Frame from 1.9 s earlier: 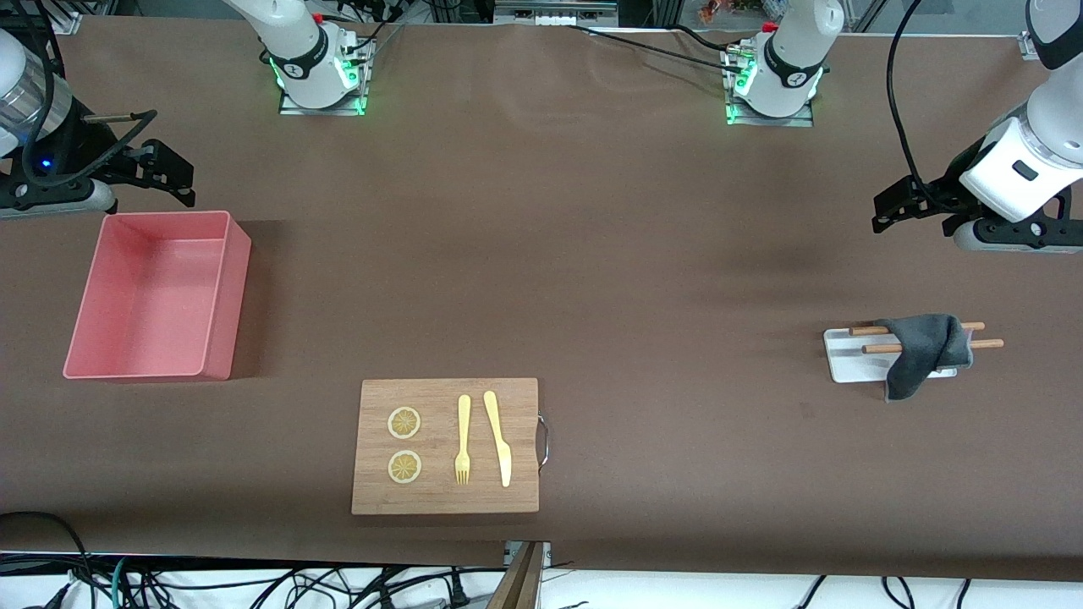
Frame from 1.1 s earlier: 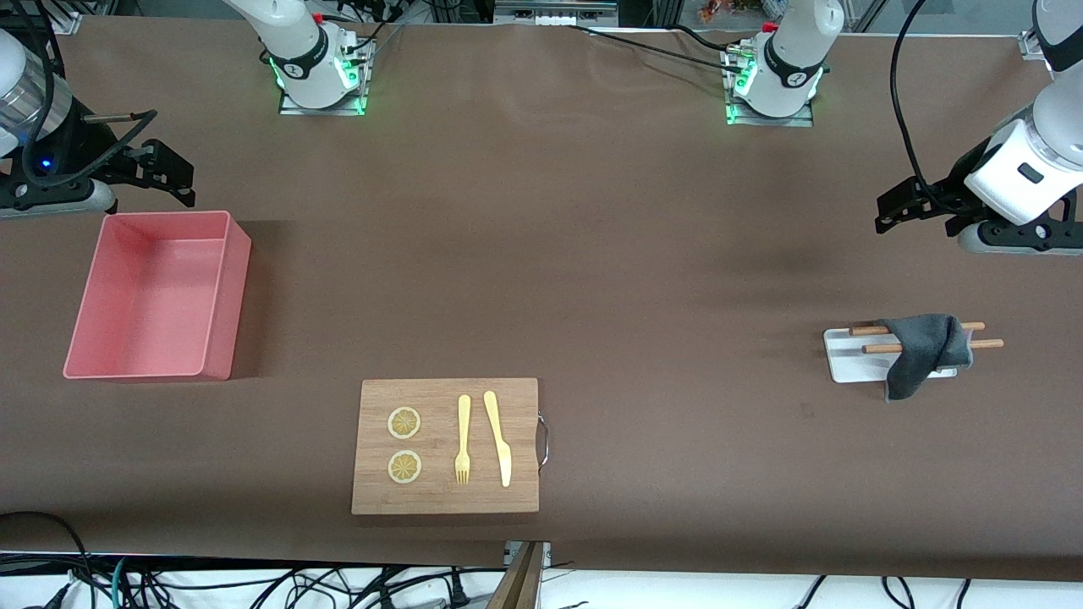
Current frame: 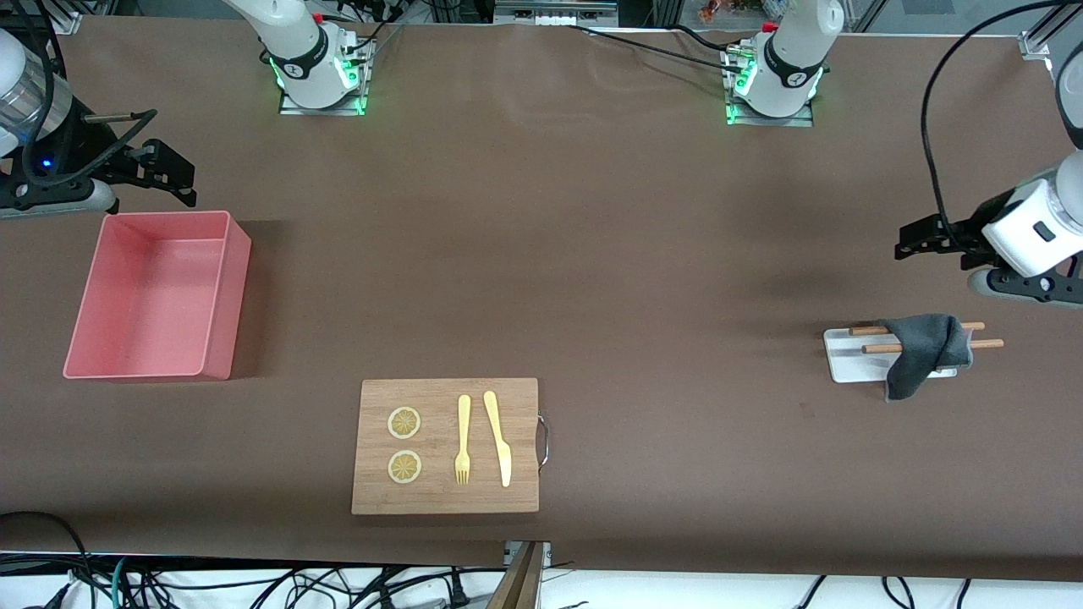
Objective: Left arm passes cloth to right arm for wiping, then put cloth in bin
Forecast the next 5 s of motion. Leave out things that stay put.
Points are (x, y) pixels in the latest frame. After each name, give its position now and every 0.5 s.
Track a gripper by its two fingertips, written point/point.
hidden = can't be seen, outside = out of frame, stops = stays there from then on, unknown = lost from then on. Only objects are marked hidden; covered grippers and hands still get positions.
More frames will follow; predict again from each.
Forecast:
grey and pink cloth: (924, 350) (924, 350) (924, 350) (924, 350) (921, 350) (927, 344) (810, 315) (691, 286) (619, 299) (559, 284) (573, 313)
robot's left gripper: (900, 254)/(962, 263) (970, 308)/(1030, 335) (949, 350)/(999, 384) (943, 347)/(969, 366) (947, 351)/(948, 352) (953, 335)/(954, 336) (853, 316)/(854, 317) (721, 265)/(722, 266) (625, 260)/(626, 262) (568, 255)/(569, 257) (577, 262)/(577, 263)
robot's right gripper: (119, 208)/(190, 201) (119, 208)/(190, 202) (119, 208)/(190, 202) (120, 208)/(191, 201) (128, 211)/(197, 204) (128, 211)/(198, 205) (157, 233)/(222, 225) (268, 272)/(321, 259) (402, 269)/(451, 243) (501, 271)/(545, 238) (519, 288)/(562, 256)

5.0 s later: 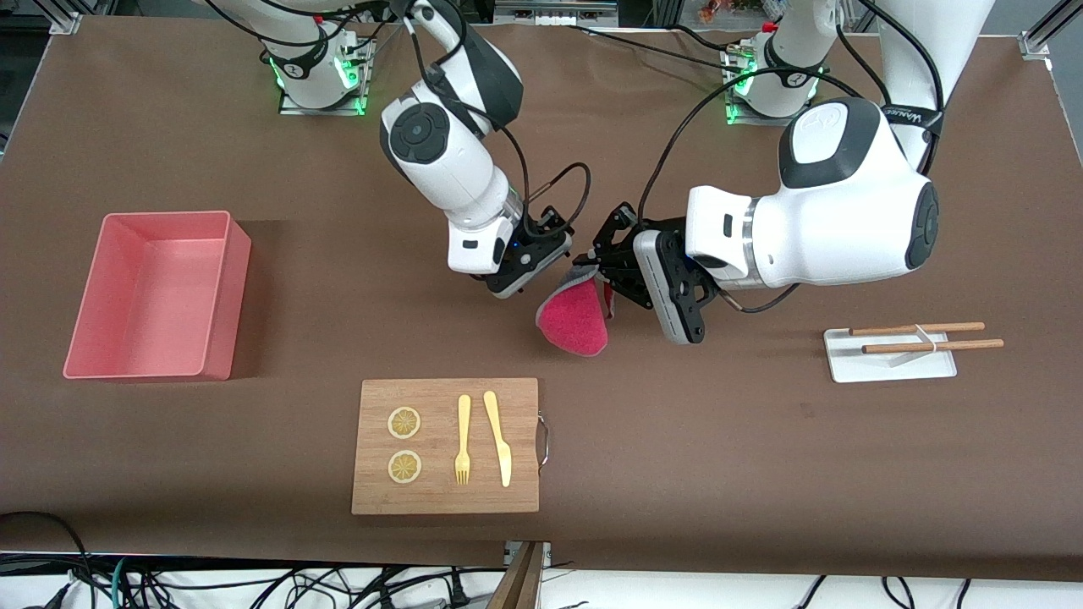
grey and pink cloth: (574, 315) (574, 304) (575, 290) (577, 275) (579, 260) (586, 236) stops
robot's left gripper: (577, 262)/(578, 264) (581, 255)/(581, 257) (579, 230)/(580, 231) (577, 216)/(577, 218) (587, 203)/(587, 205) (601, 185)/(601, 187) stops
robot's right gripper: (520, 289)/(563, 257) (529, 303)/(571, 272) (534, 304)/(576, 273) (529, 316)/(564, 278) (530, 317)/(555, 271) (527, 287)/(543, 233) (538, 284)/(554, 229) (544, 285)/(561, 230) (567, 298)/(579, 252) (575, 283)/(576, 279) (562, 282)/(562, 281)

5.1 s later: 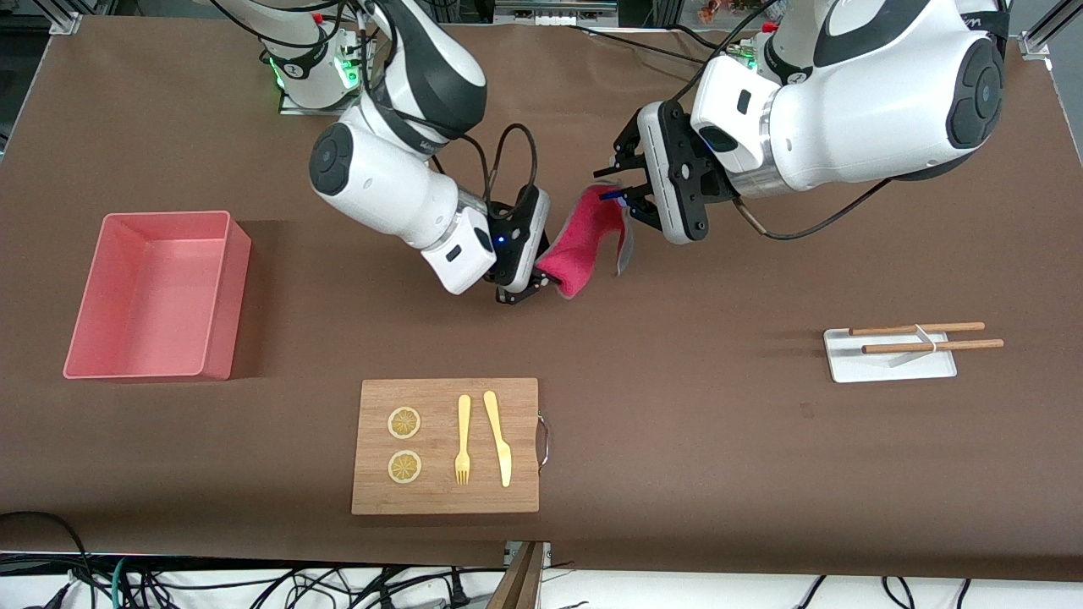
grey and pink cloth: (584, 240) (510, 313) (468, 315) (397, 312) (349, 315) (345, 316) (376, 323) (453, 314) (511, 290) (466, 302) (419, 314)
robot's left gripper: (599, 176)/(604, 192) (602, 144)/(619, 210) (712, 151)/(743, 215) (803, 190)/(859, 235) (888, 241)/(961, 273) (895, 230)/(969, 242) (891, 212)/(962, 223) (890, 212)/(961, 223) stops
robot's right gripper: (556, 282)/(556, 281) (529, 285)/(529, 283) (478, 290)/(478, 289) (356, 299)/(356, 299) (278, 291)/(278, 291) (285, 298)/(286, 298) (377, 309)/(377, 309) (472, 292)/(473, 292) (532, 266)/(533, 266) (456, 300)/(457, 300) (374, 319)/(375, 318)

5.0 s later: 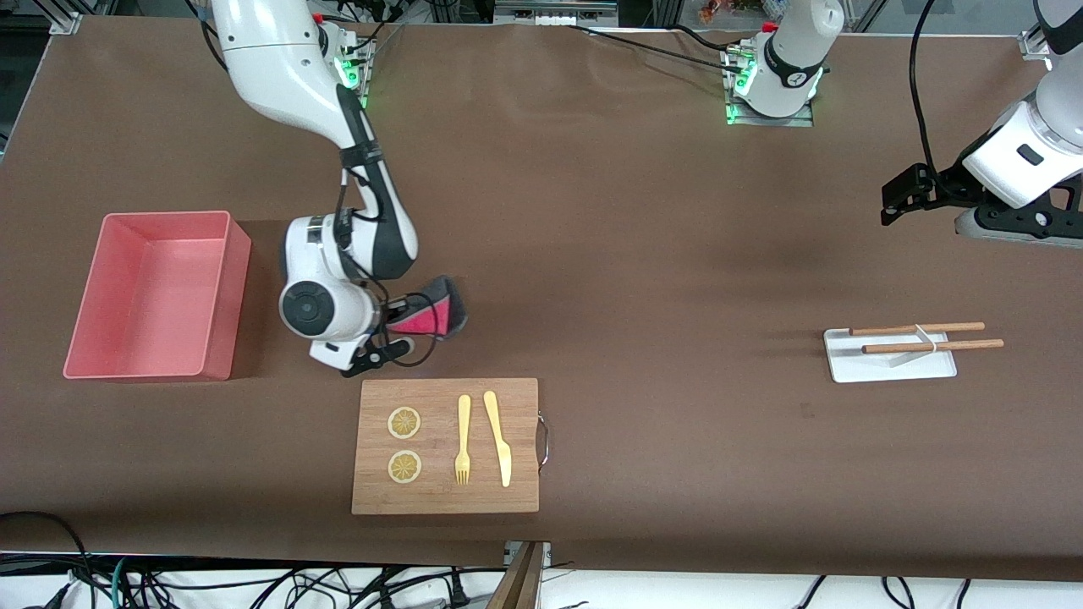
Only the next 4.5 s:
grey and pink cloth: (425, 313) (362, 321) (300, 330) (233, 322) (151, 253) (109, 260) (145, 292) (160, 308) (171, 322) (181, 335)
robot's right gripper: (381, 318)/(382, 317) (307, 327)/(308, 327) (258, 311)/(259, 310) (199, 278)/(199, 278) (94, 206)/(95, 205) (48, 213)/(50, 212) (97, 256)/(99, 255) (101, 274)/(135, 261) (109, 259)/(167, 245) (133, 211)/(196, 204)

